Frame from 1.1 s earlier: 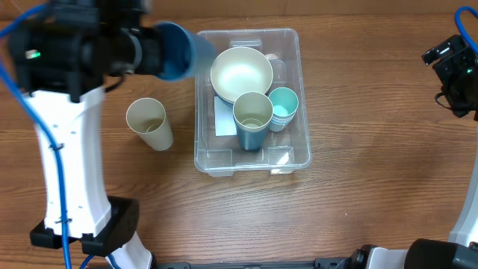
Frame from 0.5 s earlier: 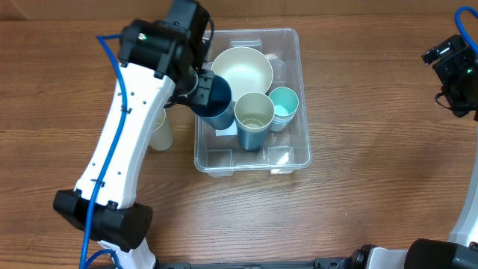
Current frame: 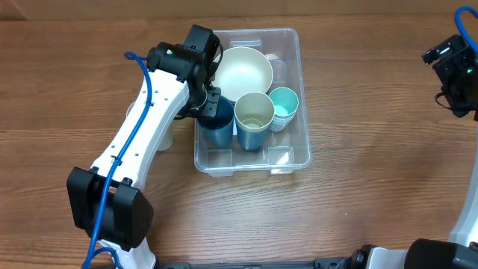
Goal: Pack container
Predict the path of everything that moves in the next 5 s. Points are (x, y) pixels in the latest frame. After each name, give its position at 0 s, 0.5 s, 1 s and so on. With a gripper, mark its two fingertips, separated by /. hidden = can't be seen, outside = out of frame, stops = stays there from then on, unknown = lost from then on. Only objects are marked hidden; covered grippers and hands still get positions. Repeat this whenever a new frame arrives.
dark blue cup: (217, 123) (220, 110) stops
beige cup: (150, 124) (150, 124) (151, 124) (155, 111) (166, 60) (206, 78) (218, 98) (219, 102) stops
robot's left gripper: (199, 111)/(205, 112) (175, 95)/(199, 98) (107, 115)/(135, 108) (143, 132)/(143, 132) (161, 57)/(161, 57) (193, 80)/(193, 80) (174, 77)/(199, 80) (58, 80)/(117, 69) stops
robot's right gripper: (429, 53)/(451, 90) (429, 53)/(451, 90) (429, 53)/(451, 90) (429, 53)/(451, 90) (429, 53)/(451, 90) (429, 53)/(451, 90) (429, 53)/(451, 90) (429, 53)/(451, 90) (422, 50)/(445, 86) (399, 99)/(449, 115) (350, 161)/(391, 164)

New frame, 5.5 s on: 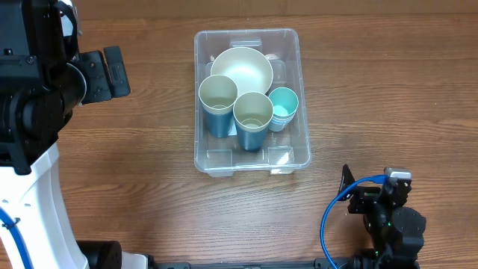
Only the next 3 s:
robot's left gripper: (60, 79)/(118, 68) (60, 79)/(118, 68) (57, 49)/(118, 44) (104, 120)/(153, 122) (130, 170)/(170, 173) (132, 173)/(172, 176) (132, 173)/(172, 176)
robot's right gripper: (344, 167)/(383, 170) (338, 181)/(376, 184) stops

